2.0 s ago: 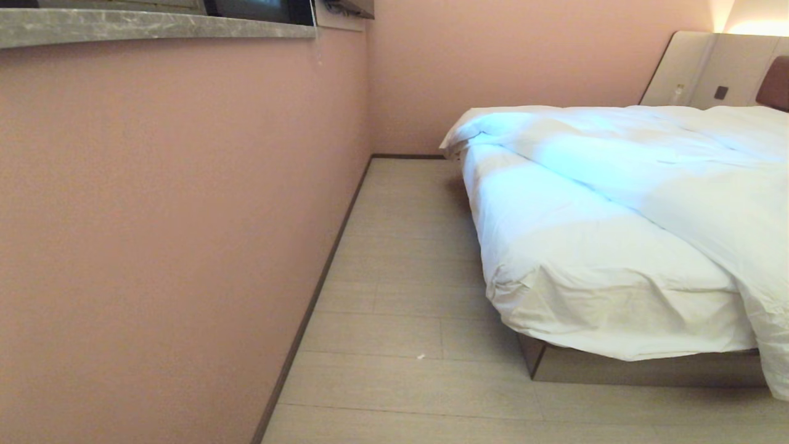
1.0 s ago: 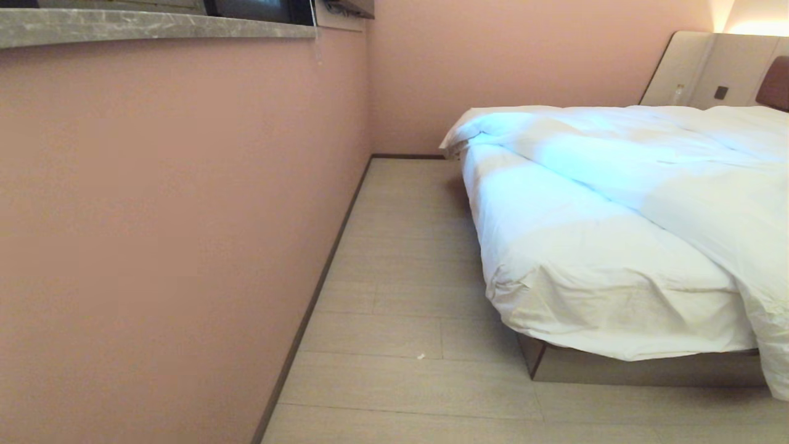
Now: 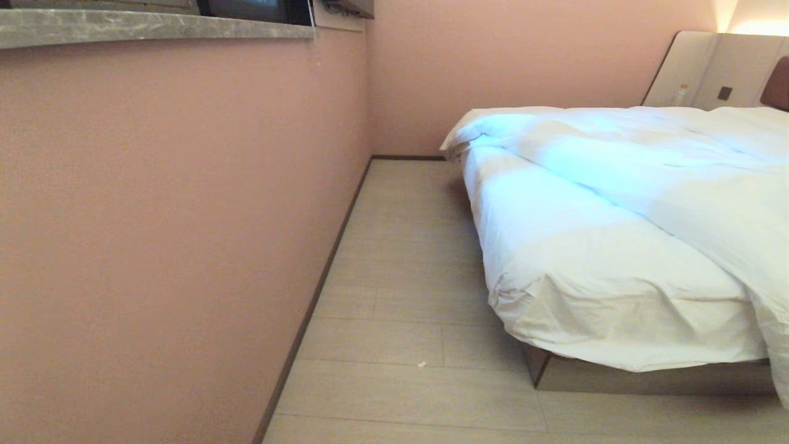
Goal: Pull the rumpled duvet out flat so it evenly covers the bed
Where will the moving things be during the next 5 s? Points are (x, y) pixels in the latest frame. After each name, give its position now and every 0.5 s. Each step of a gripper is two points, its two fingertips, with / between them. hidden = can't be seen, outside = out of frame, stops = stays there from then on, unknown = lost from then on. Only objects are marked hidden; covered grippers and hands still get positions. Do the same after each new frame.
white duvet: (677, 184) (678, 186) (678, 187) (679, 188) (677, 192) (669, 204) (661, 216) (648, 228) (633, 237) (614, 245) (595, 251)

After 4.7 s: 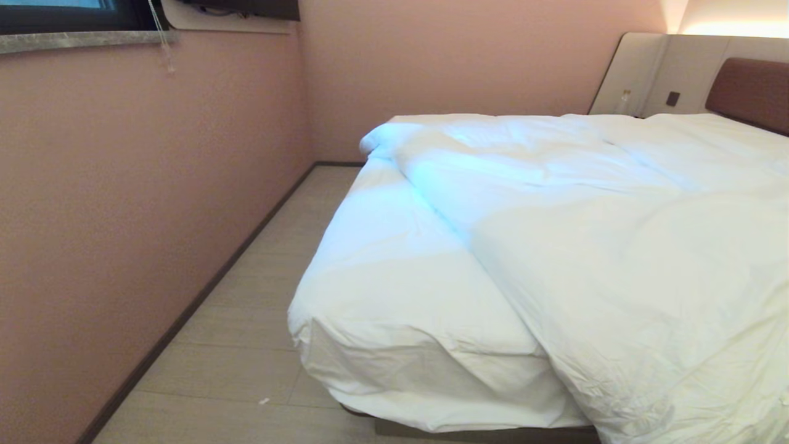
white duvet: (608, 248) (589, 252) (570, 256) (554, 259) (546, 260) (537, 261) (507, 265) (468, 266) (433, 266) (417, 266) (417, 266)

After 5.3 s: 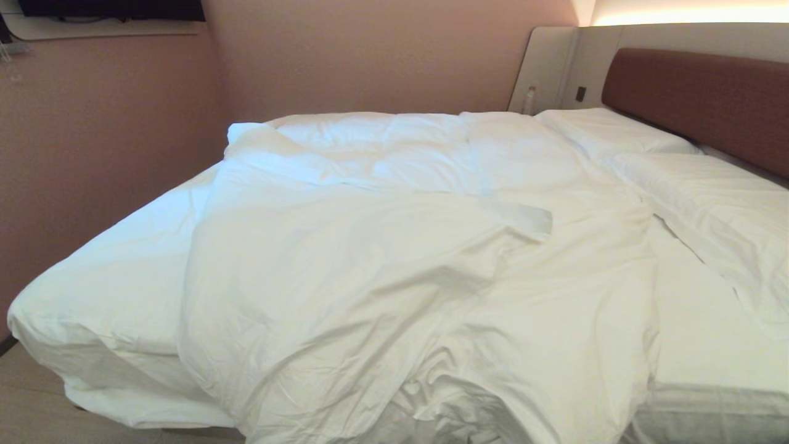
robot's left gripper: outside outside (202, 180)/(203, 179) (360, 173)/(361, 173) (401, 202)/(403, 201) (396, 212)/(422, 213) (401, 221)/(437, 230) (402, 242)/(440, 254) (402, 257)/(439, 269) (411, 264)/(429, 270) (419, 259)/(421, 260)

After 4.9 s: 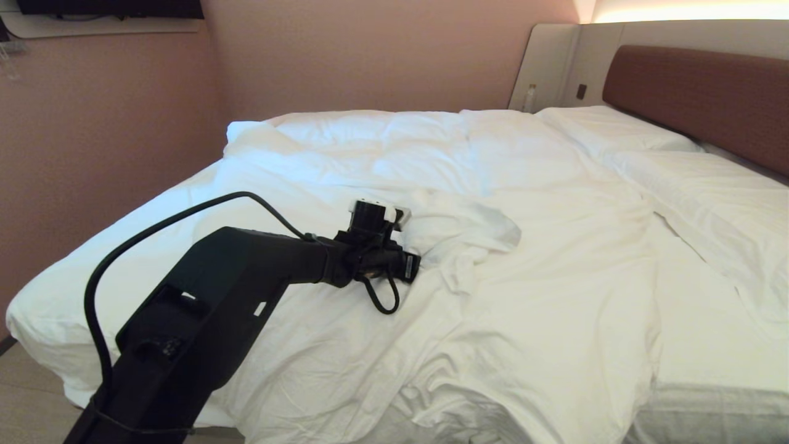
white duvet: (417, 268) (416, 266) (413, 264) (401, 264) (371, 261) (331, 263) (313, 268) (312, 273) (314, 278) (322, 284) (332, 290)
robot's left gripper: (419, 261)/(421, 262) (417, 239)/(419, 239) (379, 204)/(382, 204) (299, 152)/(302, 152) (151, 149)/(155, 148) outside outside outside outside outside outside

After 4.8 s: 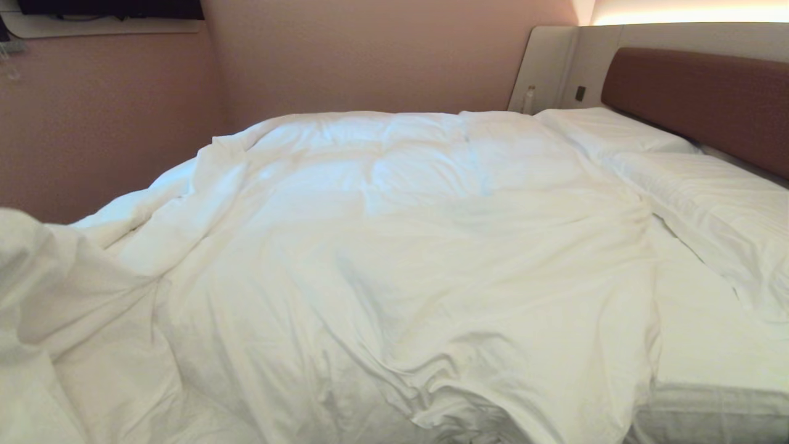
robot's left gripper: outside outside outside outside/(20, 223) outside/(32, 226) outside/(70, 227) outside/(40, 214) outside outside outside outside

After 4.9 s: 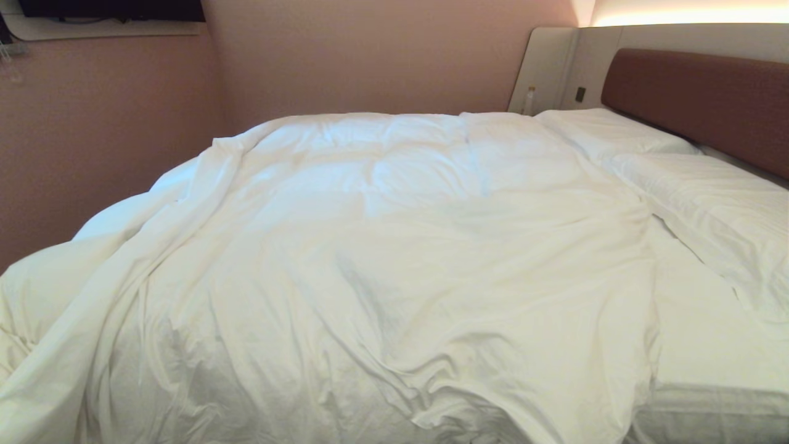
white duvet: (341, 294) (341, 294) (341, 294) (343, 294) (344, 294) (380, 293) (421, 292) (459, 292) (469, 292) stops

